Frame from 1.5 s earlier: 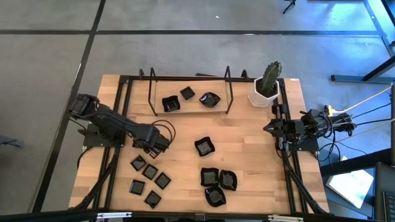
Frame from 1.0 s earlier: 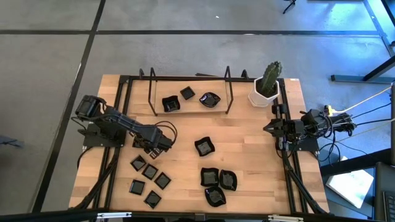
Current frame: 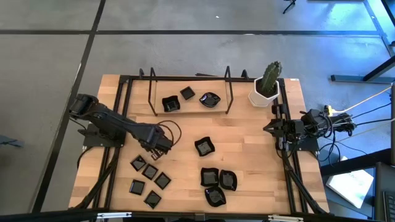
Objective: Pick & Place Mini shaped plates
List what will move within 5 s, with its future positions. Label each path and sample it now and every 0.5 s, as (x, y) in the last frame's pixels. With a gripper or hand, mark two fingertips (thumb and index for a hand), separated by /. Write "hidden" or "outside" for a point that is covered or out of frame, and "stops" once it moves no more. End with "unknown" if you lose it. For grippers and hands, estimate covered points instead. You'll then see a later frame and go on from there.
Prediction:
small black square plate: (146, 141) (158, 124) (169, 106) (180, 93) (185, 93) stops
robot's left gripper: (149, 145)/(149, 145) (172, 134)/(172, 134) (185, 103)/(185, 103) (187, 93)/(187, 93) (187, 95)/(187, 95) (185, 95)/(185, 95) (186, 96)/(186, 96) (185, 96)/(185, 97) (186, 94)/(187, 99) (189, 89)/(191, 95) (192, 91)/(194, 96)

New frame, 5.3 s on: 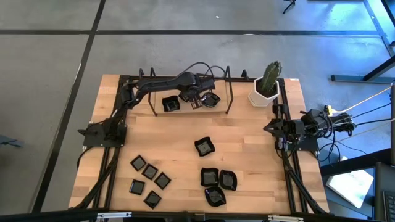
robot's left gripper: (191, 90)/(193, 96) (190, 86)/(192, 92) (191, 90)/(194, 96) (191, 93)/(194, 99) (189, 92)/(191, 98) (189, 93)/(192, 100) (187, 94)/(189, 100) (187, 94)/(189, 99) (189, 100)/(189, 100) stops

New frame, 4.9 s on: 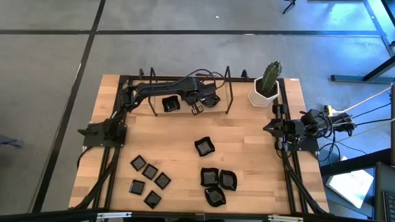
robot's left gripper: (190, 98)/(190, 98) (191, 100)/(192, 101) (191, 98)/(193, 102) (196, 101)/(196, 103) (197, 100)/(197, 101) (197, 93)/(197, 94) (196, 96)/(197, 97) (195, 93)/(195, 93) (165, 113)/(165, 113) (149, 114)/(149, 114) (150, 109)/(150, 109)
robot's right gripper: (262, 130)/(261, 130) (262, 130)/(262, 130) (262, 130)/(262, 130) (262, 130)/(261, 130) (262, 130)/(261, 130) (262, 130)/(261, 130) (262, 130)/(261, 130) (261, 131)/(261, 130) (262, 130)/(262, 129) (262, 126)/(262, 125) (240, 121)/(240, 121)

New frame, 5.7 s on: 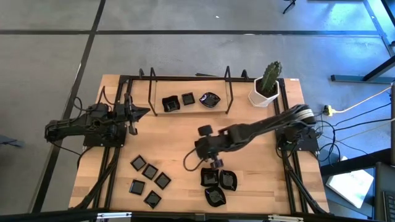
black leaf-shaped plate: (228, 180) (228, 180) (228, 180) (228, 180) (228, 180) (228, 180) (228, 180) (229, 179) (229, 177) (230, 174) (230, 172)
robot's right gripper: (200, 150)/(200, 148) (204, 160)/(201, 154) (204, 162)/(201, 156) (208, 163)/(205, 157) (222, 173)/(220, 166) (225, 175)/(225, 168) (232, 174)/(232, 168) (228, 177)/(228, 170) (230, 175)/(230, 169) (231, 169)/(231, 168) (228, 162)/(228, 162)

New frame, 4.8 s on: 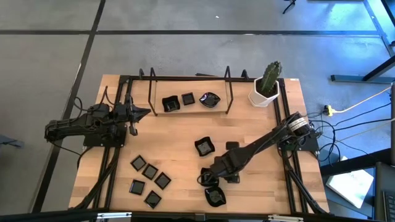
black leaf-shaped plate: (230, 172) hidden hidden hidden (211, 102) (210, 99) stops
robot's left gripper: (151, 110)/(151, 110) (151, 110)/(151, 110) (151, 110)/(151, 110) (151, 110)/(151, 110) (151, 110)/(151, 110) (151, 110)/(151, 110) (152, 106)/(152, 106) (148, 98)/(148, 99) stops
robot's right gripper: (230, 164)/(230, 164) (227, 157)/(227, 157) (219, 132)/(219, 132) (213, 97)/(213, 97) (211, 91)/(211, 91) (212, 92)/(212, 92) (207, 88)/(207, 88) (209, 87)/(209, 87) (208, 89)/(208, 89) (205, 89)/(204, 87) (201, 85)/(199, 83)

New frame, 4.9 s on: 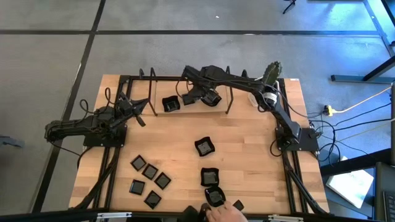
human hand: (210, 221)/(207, 211) (211, 221)/(209, 211) (210, 221)/(208, 214) (210, 221)/(209, 215) (214, 221)/(214, 213) (211, 221)/(212, 218) outside outside outside outside outside
robot's left gripper: (149, 99)/(149, 99) (149, 100)/(150, 101) (150, 101)/(150, 101) (150, 101)/(150, 101) (150, 101)/(150, 102) (150, 101)/(150, 102) (150, 100)/(150, 101) (156, 114)/(156, 114) (158, 116)/(158, 116) (157, 116)/(157, 116) (157, 122)/(157, 122)
robot's right gripper: (201, 86)/(199, 84) (201, 91)/(200, 89) (202, 93)/(200, 91) (194, 90)/(193, 88) (200, 88)/(200, 87) (200, 95)/(199, 94) (189, 93)/(189, 93) (203, 125)/(203, 125) (233, 186)/(233, 186) (230, 183)/(230, 183) (229, 162)/(229, 162)

